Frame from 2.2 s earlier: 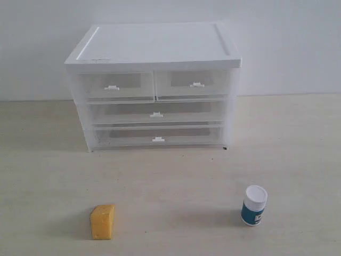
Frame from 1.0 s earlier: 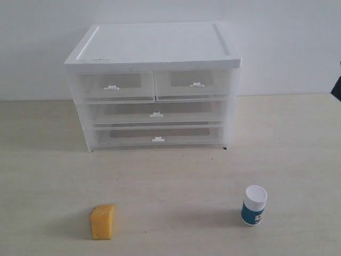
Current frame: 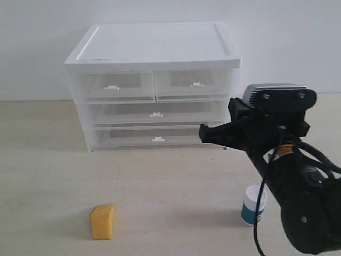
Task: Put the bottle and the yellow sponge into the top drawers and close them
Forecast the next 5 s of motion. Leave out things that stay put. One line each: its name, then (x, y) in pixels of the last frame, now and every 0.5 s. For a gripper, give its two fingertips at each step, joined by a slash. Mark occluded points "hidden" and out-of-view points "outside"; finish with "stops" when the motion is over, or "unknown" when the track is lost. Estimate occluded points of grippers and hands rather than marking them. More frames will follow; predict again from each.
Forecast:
small clear plastic drawer: (192, 82) (192, 82) (192, 82) (192, 82) (192, 82) (192, 82) (197, 93) (202, 109) (203, 114) stops
robot's right gripper: (233, 103)/(233, 103) (204, 100)/(205, 100) (183, 100)/(213, 99) (179, 86)/(206, 87) (182, 86)/(207, 88) (190, 89)/(204, 90) (197, 104)/(211, 104) (198, 129)/(213, 129) (193, 137)/(218, 137) (182, 165)/(226, 158) (166, 213)/(176, 206)

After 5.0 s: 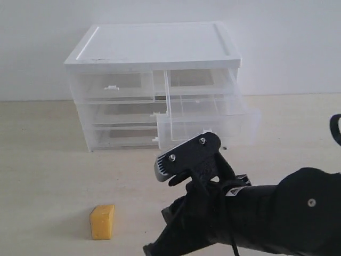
robot's right gripper: (166, 213)/(176, 206) outside (286, 201)/(286, 201) (255, 192)/(286, 170) (234, 187)/(264, 171) (238, 165)/(268, 148) (259, 186)/(296, 173) (254, 188)/(293, 172) (239, 201)/(274, 186) (229, 203)/(259, 190) (234, 200)/(250, 193)

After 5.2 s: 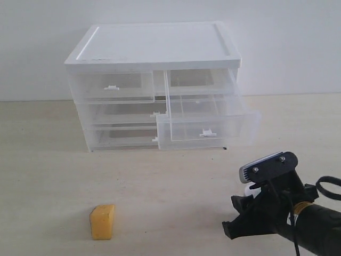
white bottle with teal label: (253, 203) (238, 148) (204, 88) (189, 91) (182, 116) (181, 118) (190, 111) (207, 100) (215, 95) (215, 95) (214, 102)
robot's right gripper: (234, 201)/(251, 193) (222, 136)/(243, 128) (180, 60)/(198, 66) (174, 78)/(193, 84) (181, 58)/(205, 59) (180, 90)/(180, 90) (168, 100)/(168, 100) (199, 85)/(199, 85) (202, 76)/(212, 71) (211, 71)/(211, 71) (205, 83)/(205, 83)

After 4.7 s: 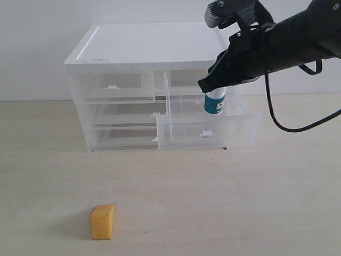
white bottle with teal label: (215, 95) (214, 108) (215, 122) (215, 122) hidden hidden (211, 95) hidden hidden hidden (204, 77)
small clear plastic drawer: (204, 115) (204, 115) (204, 115) (204, 115) (201, 106) (197, 94) (196, 93) (196, 92) (194, 87) (192, 82) (192, 82)
robot's right gripper: (211, 73)/(211, 73) (190, 96)/(191, 96) (191, 79)/(191, 79) (210, 141)/(210, 141) (205, 129)/(205, 129) (199, 90)/(199, 90) (201, 94)/(201, 94) (197, 103)/(197, 102) (188, 82)/(188, 82) (194, 74)/(194, 74) (249, 112)/(249, 112)

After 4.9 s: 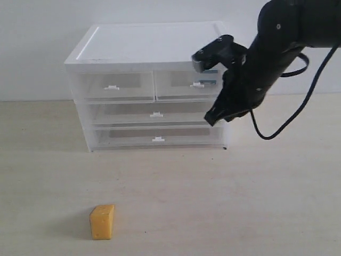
robot's right gripper: (224, 115)/(224, 115) outside outside outside outside outside stops

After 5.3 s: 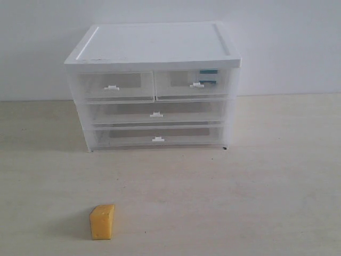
small clear plastic drawer: (116, 85) (116, 85) (116, 85) (116, 85) (116, 85) (116, 85) (116, 85) (116, 85) (114, 86) (111, 91) (109, 97)
robot's left gripper: outside outside outside (78, 91)/(81, 91) (107, 100)/(114, 101) (104, 91)/(138, 94) (95, 91)/(126, 93) (103, 85)/(130, 87) (106, 86)/(120, 87) (101, 99)/(116, 100) (101, 115)/(117, 116)

